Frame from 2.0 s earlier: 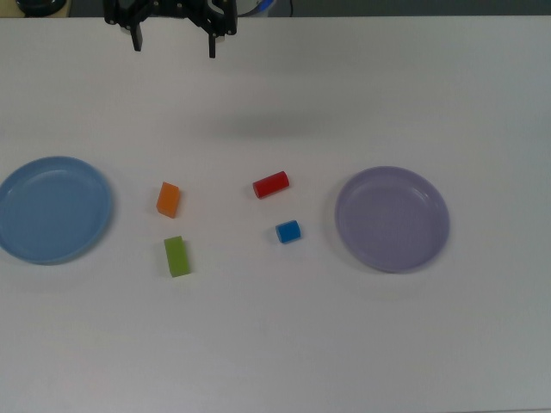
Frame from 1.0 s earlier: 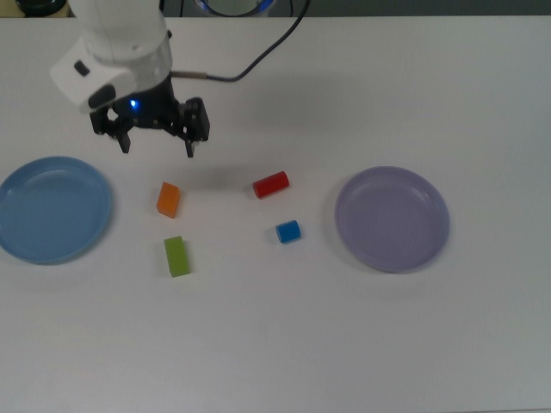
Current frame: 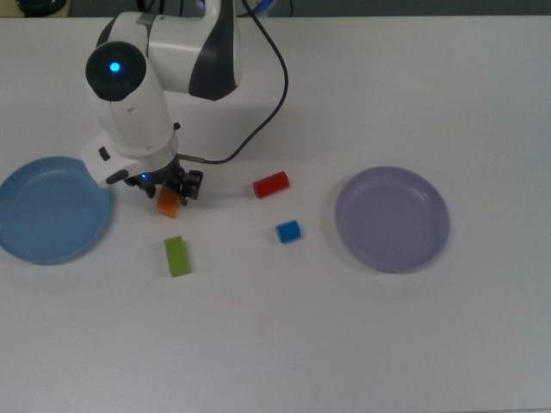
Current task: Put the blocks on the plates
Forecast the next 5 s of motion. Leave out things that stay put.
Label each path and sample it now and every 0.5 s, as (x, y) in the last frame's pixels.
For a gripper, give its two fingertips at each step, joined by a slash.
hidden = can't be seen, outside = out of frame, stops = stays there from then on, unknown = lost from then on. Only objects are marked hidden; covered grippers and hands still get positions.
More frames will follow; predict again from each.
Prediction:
orange block: (169, 200) (159, 203) (62, 188) (60, 206) (62, 223) (65, 230) stops
green block: (177, 256) (177, 256) (177, 256) (177, 256) (177, 256) (177, 256) (175, 257) (169, 258) (93, 225) (65, 202) (70, 193)
gripper: (153, 194)/(185, 201) (154, 199)/(172, 202) (59, 178)/(78, 184) (46, 199)/(64, 206) (36, 194)/(71, 207) (134, 223)/(188, 229) (157, 246)/(202, 253) (167, 256)/(185, 258) (90, 224)/(109, 228) (55, 196)/(73, 201) (51, 189)/(83, 197)

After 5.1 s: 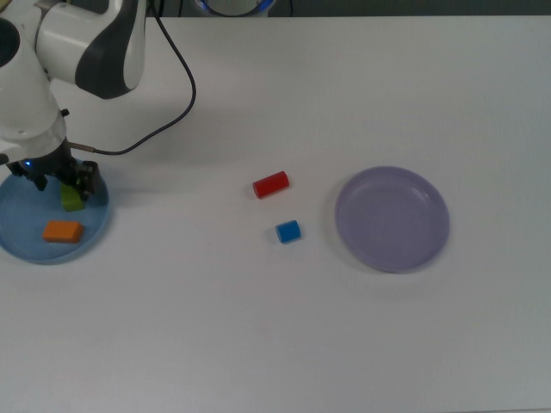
red cylinder block: (271, 185) (271, 185) (271, 185) (271, 185) (271, 185) (271, 185) hidden hidden (308, 178) (378, 204) (389, 212)
gripper: (46, 187)/(83, 196) (147, 196)/(200, 198) (224, 208)/(276, 204) (234, 183)/(282, 172) (251, 175)/(296, 162) (244, 180)/(289, 166) (243, 191)/(286, 176) (251, 190)/(281, 180) (294, 176)/(328, 165) (371, 212)/(402, 200) (368, 217)/(409, 202)

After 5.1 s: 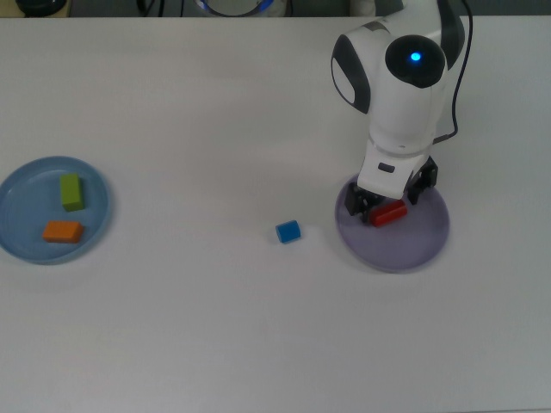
red cylinder block: (388, 213) (387, 212) (387, 212) (387, 212) (387, 212) (387, 212) (386, 208) (385, 202) (384, 194) (384, 190) (384, 188)
blue hexagonal block: (288, 231) (288, 231) (288, 231) (290, 232) (312, 229) (370, 218) (377, 226) (367, 236) stops
gripper: (366, 217)/(411, 201) (310, 203)/(361, 191) (261, 215)/(309, 206) (276, 232)/(304, 227) (291, 232)/(312, 228) (368, 211)/(388, 205) (365, 221)/(407, 209) (356, 216)/(406, 203) (223, 131)/(281, 140) (171, 37)/(233, 50) (141, 31)/(205, 41)

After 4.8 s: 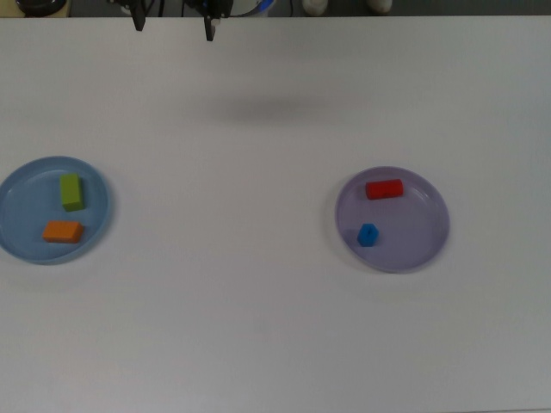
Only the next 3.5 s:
gripper: (144, 25)/(208, 35) (142, 31)/(206, 41) (141, 31)/(205, 40) (136, 31)/(202, 37) (137, 34)/(203, 40) (139, 36)/(204, 41) (145, 37)/(210, 42) (149, 36)/(214, 40)

